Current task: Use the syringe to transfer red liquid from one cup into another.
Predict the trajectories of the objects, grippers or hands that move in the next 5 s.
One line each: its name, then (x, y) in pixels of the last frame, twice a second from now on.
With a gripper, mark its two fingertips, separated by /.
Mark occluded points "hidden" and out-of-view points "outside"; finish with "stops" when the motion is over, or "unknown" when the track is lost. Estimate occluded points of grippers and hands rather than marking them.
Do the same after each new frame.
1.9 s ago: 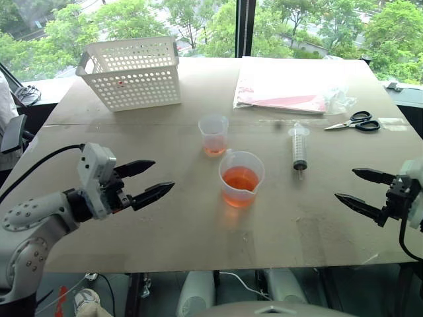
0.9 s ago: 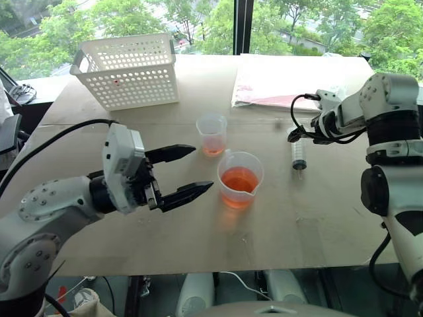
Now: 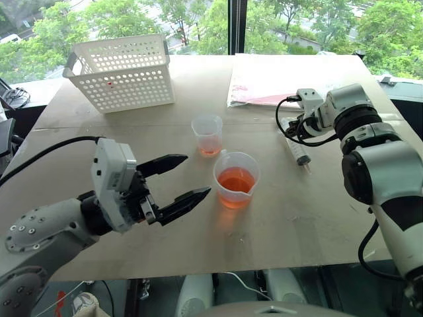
clear plastic syringe: (295, 143) (309, 160) (319, 167) (321, 166) (322, 169) (316, 160) (281, 109) (250, 121) (233, 155) stops
left gripper: (188, 157)/(211, 188) (191, 150)/(213, 182) (189, 145)/(211, 176) (183, 143)/(204, 172) (184, 143)/(204, 173) (182, 145)/(203, 174) (172, 134)/(194, 161) (173, 109)/(197, 137) (193, 89)/(216, 120) (205, 95)/(224, 127) (217, 101)/(233, 134)
right gripper: (300, 122)/(285, 135) (309, 139)/(293, 159) (316, 148)/(300, 168) (320, 154)/(305, 166) (317, 145)/(300, 159) (310, 140)/(298, 151) (294, 81)/(274, 91) (266, 95)/(247, 106) (242, 136)/(228, 152) stops

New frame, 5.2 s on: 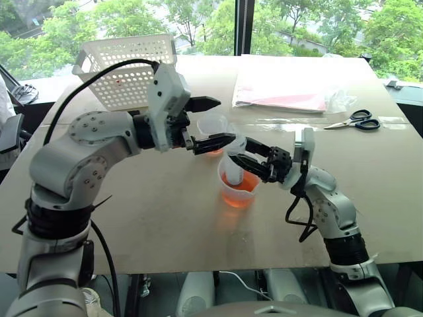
clear plastic syringe: (233, 157) (236, 157) (239, 156) (240, 155) (237, 147) (241, 131) (234, 92) (227, 53) (202, 79) (197, 89) (197, 92)
left gripper: (221, 103)/(236, 137) (233, 108)/(239, 129) (242, 112)/(245, 124) (245, 112)/(245, 119) (228, 101)/(230, 114) (191, 102)/(207, 118) (170, 95)/(189, 107) (150, 89)/(171, 96) (136, 68)/(159, 78) (161, 40)/(178, 60) (180, 36)/(189, 56)
right gripper: (242, 138)/(227, 154) (245, 139)/(231, 155) (248, 139)/(234, 155) (249, 139)/(235, 155) (246, 132)/(231, 148) (252, 116)/(235, 129) (248, 77)/(228, 87) (244, 38)/(221, 46) (210, 66)/(192, 74) (203, 73)/(187, 86) (201, 79)/(187, 92)

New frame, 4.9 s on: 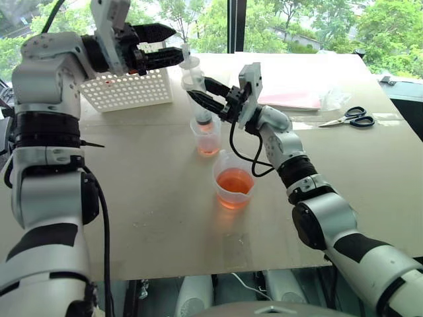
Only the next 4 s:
clear plastic syringe: (197, 91) (198, 96) (194, 103) (192, 101) (214, 58) (253, 56) (279, 110) (305, 163) (315, 184)
left gripper: (176, 32)/(187, 55) (194, 53)/(196, 59) (190, 66)/(190, 71) (186, 66)/(187, 72) (161, 70)/(184, 89) (159, 95)/(185, 114) (168, 126)/(189, 154) (177, 158)/(193, 195) (168, 158)/(188, 189)
right gripper: (201, 78)/(186, 91) (202, 83)/(189, 96) (197, 85)/(184, 100) (194, 81)/(181, 96) (222, 36)/(204, 46) (264, 32)/(244, 38) (287, 84)/(266, 91) (309, 136)/(289, 144) (319, 153)/(300, 164)

